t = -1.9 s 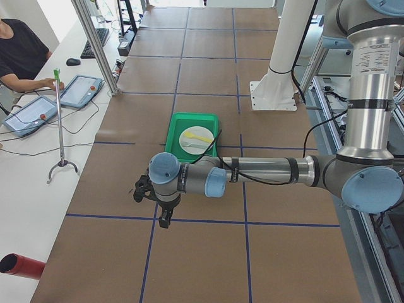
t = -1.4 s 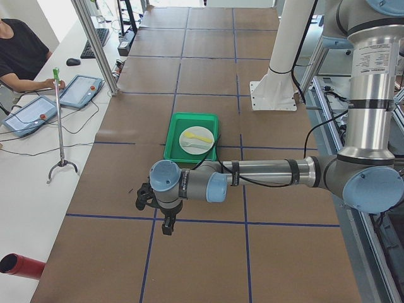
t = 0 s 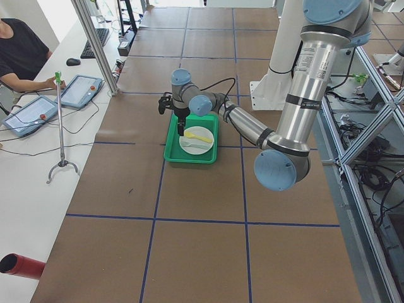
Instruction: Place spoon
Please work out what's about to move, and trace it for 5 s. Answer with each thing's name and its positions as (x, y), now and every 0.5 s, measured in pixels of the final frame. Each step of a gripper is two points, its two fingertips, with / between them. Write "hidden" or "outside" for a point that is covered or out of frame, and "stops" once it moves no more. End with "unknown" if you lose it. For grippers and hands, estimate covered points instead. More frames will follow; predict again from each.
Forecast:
yellow plastic spoon: (196, 137) (196, 137) (196, 137) (196, 137) (196, 137) (197, 138) (198, 136) (198, 134) (198, 130) (198, 127) (197, 123)
robot gripper: (181, 136)/(181, 133) (187, 138)/(187, 135) (193, 140)/(193, 137) (194, 142)/(194, 138) (194, 142)/(195, 139) (195, 141)/(195, 139) (196, 139)/(196, 137) (197, 136)/(197, 134) (197, 133)/(197, 131) (197, 129)/(197, 127) (197, 125)/(197, 123)

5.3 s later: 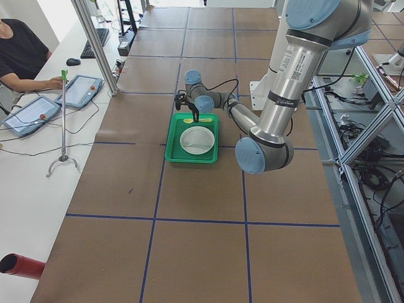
robot gripper: (196, 122)/(196, 121) (197, 124)/(198, 122) (198, 124)/(199, 122) (198, 121)/(198, 119) (189, 110)/(191, 108) (174, 107)/(175, 105) (167, 129)/(169, 126) (173, 177)/(175, 174) (179, 226)/(180, 222) (180, 229)/(181, 225) (180, 230)/(181, 226)

